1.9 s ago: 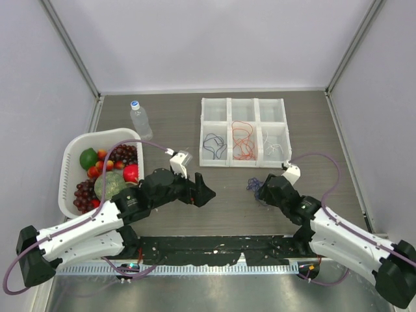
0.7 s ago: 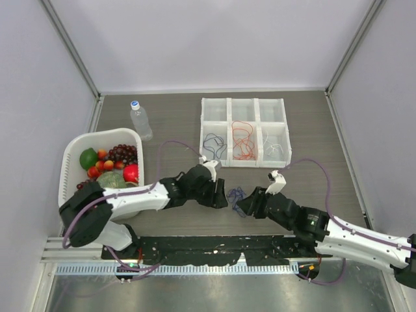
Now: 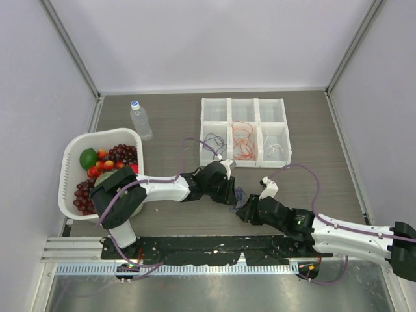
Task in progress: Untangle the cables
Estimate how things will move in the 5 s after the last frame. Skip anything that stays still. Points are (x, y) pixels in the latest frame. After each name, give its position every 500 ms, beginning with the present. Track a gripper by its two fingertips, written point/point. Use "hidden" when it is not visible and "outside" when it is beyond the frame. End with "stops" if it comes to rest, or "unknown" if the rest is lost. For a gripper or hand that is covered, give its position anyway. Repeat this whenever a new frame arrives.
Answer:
purple cable: (238, 197) (239, 197) (239, 197) (238, 198) (236, 197) (229, 193) (203, 170) (170, 160) (89, 139) (151, 152) (198, 160)
blue cable: (239, 202) (239, 202) (239, 202) (239, 202) (238, 203) (240, 204) (254, 198) (269, 197) (283, 189) (271, 192) (267, 194)
robot's left gripper: (232, 201)/(236, 202) (231, 194)/(243, 199) (236, 198)/(242, 201) (233, 198)/(238, 200) (234, 201)/(234, 201) (233, 193)/(233, 194) (186, 151)/(187, 151) (125, 137)/(126, 137) (87, 138)/(88, 138) (156, 144)/(157, 144) (200, 146)/(200, 147)
robot's right gripper: (237, 213)/(244, 213) (236, 212)/(243, 213) (238, 212)/(245, 213) (239, 213)/(246, 214) (238, 213)/(244, 213) (235, 213)/(237, 213) (238, 208)/(238, 208) (262, 196)/(262, 197) (279, 196)/(279, 196) (272, 191)/(275, 193) (262, 196)/(267, 197)

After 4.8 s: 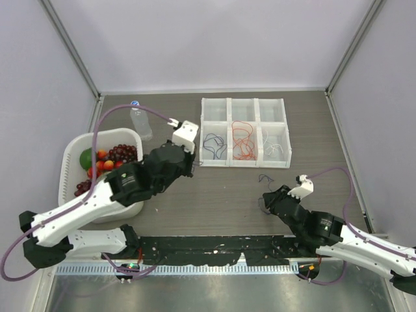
purple cable: (193, 165) (209, 148) (208, 148) (213, 142) (214, 143) stops
blue cable: (267, 194) (267, 194) (267, 194) (267, 194) (267, 194) (267, 194) (267, 195) (268, 198) (229, 201) (204, 207) (204, 207)
robot's left gripper: (194, 153)/(194, 153) (205, 132)/(206, 132) (207, 128)/(208, 128) (213, 112)/(213, 112) (216, 133)/(216, 133) (204, 142)/(219, 142) (201, 149)/(222, 150) (195, 169)/(212, 173) (185, 174)/(203, 179) (184, 189)/(202, 191) (180, 192)/(198, 191)
robot's right gripper: (264, 195)/(269, 197) (260, 197)/(264, 199) (259, 197)/(264, 198) (260, 197)/(264, 199) (261, 198)/(265, 199) (261, 198)/(265, 199) (263, 191)/(278, 198) (269, 180)/(282, 186) (219, 194)/(220, 194) (217, 201)/(232, 199) (216, 198)/(231, 198)

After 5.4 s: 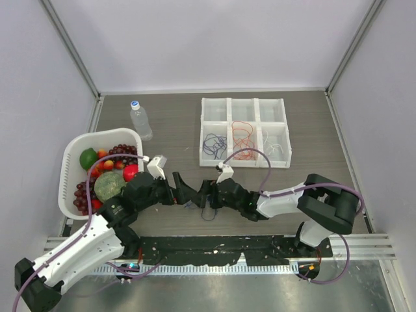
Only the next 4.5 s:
blue cable: (203, 207) (197, 213) (198, 211) (219, 160) (240, 107) (239, 113) (244, 113) stops
robot's left gripper: (179, 191)/(196, 191) (176, 189)/(193, 190) (166, 182)/(184, 183) (168, 181)/(186, 184) (174, 185)/(190, 193) (175, 186)/(191, 195) (177, 188)/(194, 195) (181, 189)/(198, 194) (191, 194)/(207, 196) (162, 148)/(174, 164)
robot's right gripper: (193, 199)/(208, 197) (184, 209)/(197, 205) (202, 203)/(202, 203) (230, 148)/(231, 148) (248, 96)/(248, 97) (241, 111)/(241, 112) (240, 108)/(248, 112) (235, 135)/(247, 135) (242, 188)/(253, 187) (294, 161)/(299, 153)

